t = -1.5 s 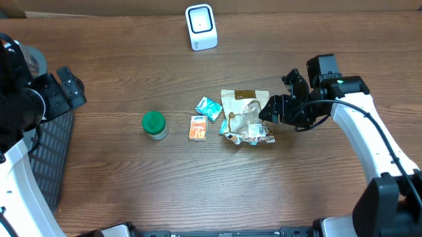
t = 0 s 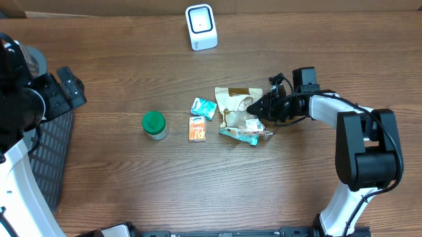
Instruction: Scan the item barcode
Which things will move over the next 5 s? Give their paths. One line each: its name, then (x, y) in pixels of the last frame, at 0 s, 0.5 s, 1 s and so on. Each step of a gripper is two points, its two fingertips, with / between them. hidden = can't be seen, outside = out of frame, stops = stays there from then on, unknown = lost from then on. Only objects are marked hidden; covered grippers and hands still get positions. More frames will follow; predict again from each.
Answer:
beige and brown snack pouch: (241, 113) (256, 101) (270, 89) (249, 76) (246, 59) (248, 45) (247, 48) (223, 33) (215, 10) (213, 4) (211, 3)
robot's right gripper: (248, 111)/(249, 111) (252, 102)/(252, 102) (278, 87)/(278, 87) (260, 79)/(260, 79) (258, 58)/(258, 58) (254, 53)/(254, 53) (253, 57)/(253, 57) (228, 50)/(228, 50) outside (195, 3)/(195, 3) outside

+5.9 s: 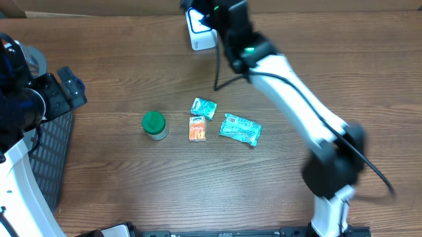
beige and brown snack pouch: hidden (291, 70) (328, 113) (339, 124) stops
long teal wipes pack: (241, 130) (241, 130) (241, 130) (241, 130) (241, 130) (241, 130) (241, 130) (236, 129) (234, 131) (236, 126) (239, 119)
robot's right gripper: outside (299, 63)/(299, 63) (342, 103)/(348, 109) (332, 97)/(345, 113) (289, 101)/(307, 111) (264, 119)/(279, 127) (255, 124)/(268, 133) (238, 129)/(247, 137) (242, 135)/(243, 136) (242, 132)/(243, 132) (249, 116)/(250, 116)

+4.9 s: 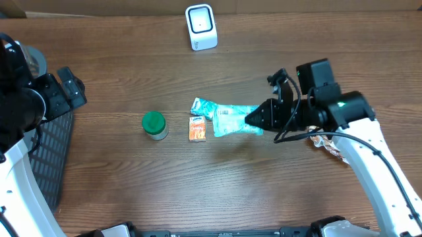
long teal wipes pack: (238, 120) (241, 115) (237, 121) (241, 115) (243, 65) (228, 43) (213, 21) (209, 7) (221, 6) (232, 4) (289, 56)
robot's right gripper: (248, 120)/(249, 120) (251, 116)/(252, 116) (247, 121)/(248, 121) (250, 115)/(252, 115) (251, 57)/(252, 57) outside (209, 6)/(209, 5) (211, 9)/(211, 8) (215, 14)/(215, 13) (260, 8)/(262, 8) (323, 71)/(324, 72)

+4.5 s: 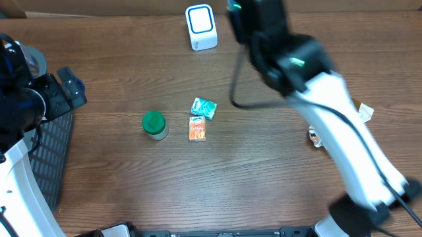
long teal wipes pack: (232, 4) (289, 56) (302, 105) (301, 106) (299, 108) (297, 111) (295, 122) (295, 122) (292, 129) stops
robot's right gripper: (260, 8)/(262, 8) (323, 71)/(324, 72) (312, 108)/(313, 109) (311, 109)/(312, 110) (311, 109)/(311, 110) (308, 114)/(309, 115) (304, 124)/(305, 125) (303, 123)/(306, 125) (299, 119)/(314, 127) (273, 108)/(289, 113) (248, 110)/(262, 113)

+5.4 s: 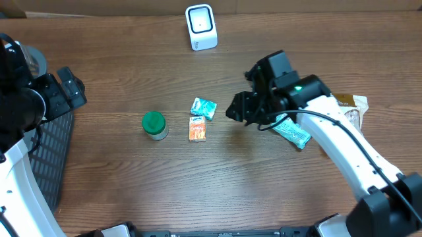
small orange tissue pack: (198, 128) (198, 128) (198, 128) (202, 132) (209, 134) (231, 128) (231, 127) (228, 124) (226, 111) (231, 89) (231, 92)
robot's right gripper: (227, 115)/(242, 117) (206, 123)/(220, 125) (198, 135)/(207, 136) (202, 137)/(205, 137) (217, 146)/(217, 146) (232, 129)/(248, 128) (231, 134)/(245, 137) (238, 132)/(239, 133) (233, 113)/(234, 114) (238, 101)/(238, 101) (239, 101)/(239, 101)

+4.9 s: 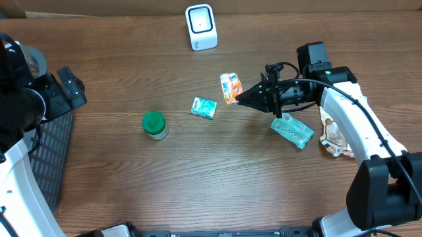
small orange tissue pack: (231, 88) (231, 107) (236, 85) (224, 21) hidden (193, 9) (197, 12) (198, 16) (198, 24) (240, 57) (309, 105)
robot's right gripper: (238, 101)/(238, 101) (240, 116)/(241, 116) (248, 104)/(248, 104) (239, 35)/(239, 35) (221, 1)/(221, 1) (207, 17)/(207, 17) (210, 19)/(210, 19) (210, 19)/(210, 19) (212, 36)/(212, 36) (271, 80)/(271, 80) (313, 116)/(314, 117)

